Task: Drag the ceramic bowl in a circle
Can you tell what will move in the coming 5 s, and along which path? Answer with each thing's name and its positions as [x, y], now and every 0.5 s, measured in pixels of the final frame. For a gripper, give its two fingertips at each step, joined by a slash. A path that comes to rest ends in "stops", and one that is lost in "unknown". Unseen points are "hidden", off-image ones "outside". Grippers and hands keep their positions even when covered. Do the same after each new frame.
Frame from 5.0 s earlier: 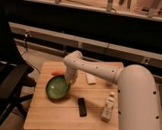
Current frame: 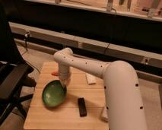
green ceramic bowl: [54, 94] [55, 93] [55, 93] [55, 92] [56, 92] [56, 91] [56, 90] [57, 90] [57, 89] [57, 89] [58, 88]
robot's right gripper: [67, 87]/[66, 87] [67, 86]/[66, 86] [67, 85]/[67, 85] [68, 84]/[67, 84] [68, 83]/[67, 83] [68, 82]/[67, 83] [68, 82]/[67, 82] [68, 81]/[68, 81] [69, 81]/[69, 82] stops

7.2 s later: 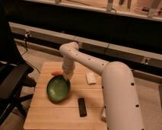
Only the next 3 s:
green ceramic bowl: [58, 89] [60, 92] [56, 96] [53, 101] [54, 99] [55, 97] [54, 96]
robot's right gripper: [70, 81]/[69, 81] [72, 85]/[72, 85] [69, 92]/[68, 92] [64, 91]/[63, 91] [65, 89]/[65, 90] [66, 87]/[65, 88] [66, 86]/[65, 86]

